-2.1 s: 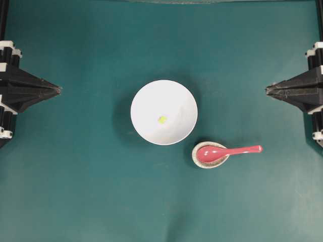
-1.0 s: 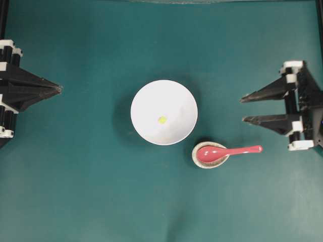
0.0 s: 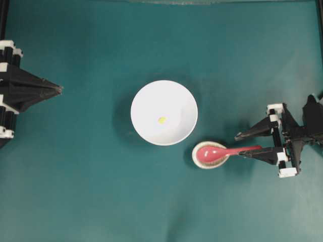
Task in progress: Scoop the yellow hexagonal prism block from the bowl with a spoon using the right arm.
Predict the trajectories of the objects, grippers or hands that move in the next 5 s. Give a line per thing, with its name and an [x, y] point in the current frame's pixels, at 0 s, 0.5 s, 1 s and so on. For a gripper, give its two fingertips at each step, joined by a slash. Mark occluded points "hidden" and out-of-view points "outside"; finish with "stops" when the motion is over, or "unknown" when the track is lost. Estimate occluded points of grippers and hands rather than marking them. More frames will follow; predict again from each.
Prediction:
red spoon: [225, 153] [225, 153] [225, 153] [224, 153] [222, 153] [215, 142] [207, 127] [197, 113] [186, 106] [179, 110] [181, 112]
robot's left gripper: [47, 112]/[47, 117] [48, 113]/[47, 117] [48, 113]/[47, 118] [48, 113]/[47, 117] [48, 112]/[47, 117] [48, 113]/[48, 118] [50, 113]/[49, 118] [53, 115]/[53, 120] stops
robot's right gripper: [239, 180]/[233, 152] [235, 189]/[230, 162] [237, 186]/[233, 159] [236, 183]/[233, 162] [233, 182]/[231, 165] [236, 181]/[233, 163] [223, 159]/[223, 141] [209, 131]/[212, 115] [191, 125]/[195, 109] [184, 128]/[189, 113] [184, 130]/[188, 114]

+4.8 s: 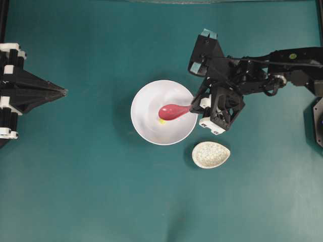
red spoon: [179, 110] [185, 115] [185, 117] [177, 117] [170, 112] [163, 109] [159, 106] [157, 102] [157, 92] [170, 86] [173, 84]
yellow hexagonal block: [163, 120] [163, 120] [160, 119] [154, 117] [148, 113] [143, 110] [141, 107] [139, 104] [139, 93] [154, 86] [157, 84]
robot's right gripper: [184, 129]/[189, 113] [190, 134]/[195, 119] [189, 134]/[194, 119] [182, 134]/[187, 119] [171, 129]/[177, 114] [164, 124]/[169, 110] [160, 122]/[166, 108] [160, 121]/[166, 106] [163, 112]/[168, 95] [188, 107]/[192, 91] [190, 107]/[194, 90]

